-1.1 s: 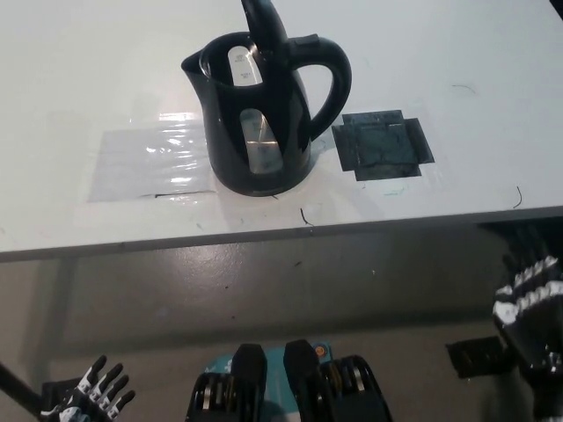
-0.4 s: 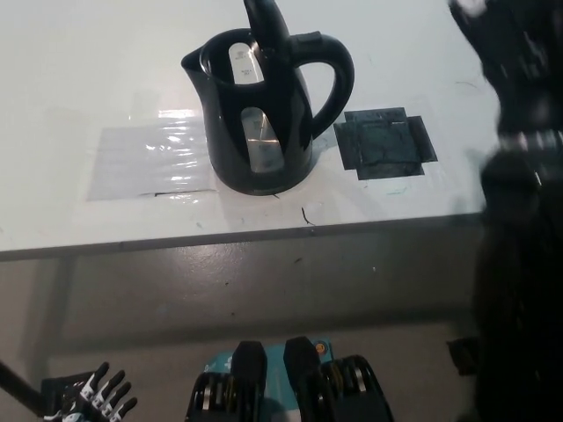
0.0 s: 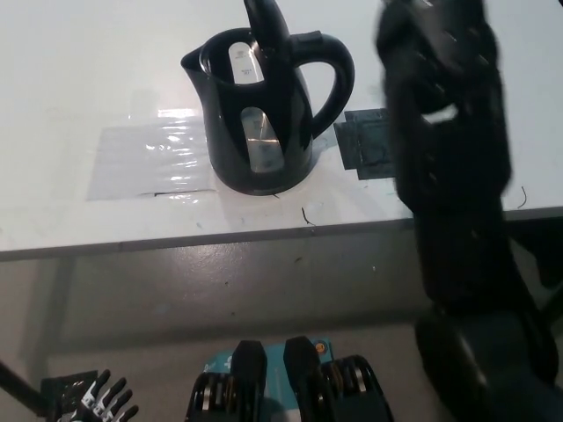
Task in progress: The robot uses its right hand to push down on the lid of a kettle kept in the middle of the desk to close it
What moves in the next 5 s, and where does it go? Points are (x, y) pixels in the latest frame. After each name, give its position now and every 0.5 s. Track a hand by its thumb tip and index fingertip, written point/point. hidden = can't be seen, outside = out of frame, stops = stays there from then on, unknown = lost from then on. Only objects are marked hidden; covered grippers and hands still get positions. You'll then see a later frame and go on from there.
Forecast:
black kettle lid: (265, 18) (265, 18) (265, 18) (265, 18) (265, 18) (265, 18) (263, 19) (251, 35) (242, 50) stops
left robot hand: (53, 413)/(107, 372) (59, 407)/(115, 379) (58, 416)/(117, 381) (54, 413)/(113, 377) (61, 407)/(121, 375) (68, 403)/(129, 370) (69, 401)/(130, 365) (70, 395)/(132, 359) (68, 393)/(131, 353) (65, 397)/(127, 362) (63, 401)/(124, 368)
right robot hand: outside outside outside outside (200, 0)/(244, 0) (189, 0)/(230, 0) (196, 3)/(232, 0) (181, 4)/(218, 0) (175, 15)/(214, 0) (197, 23)/(234, 0) (291, 91)/(323, 57)

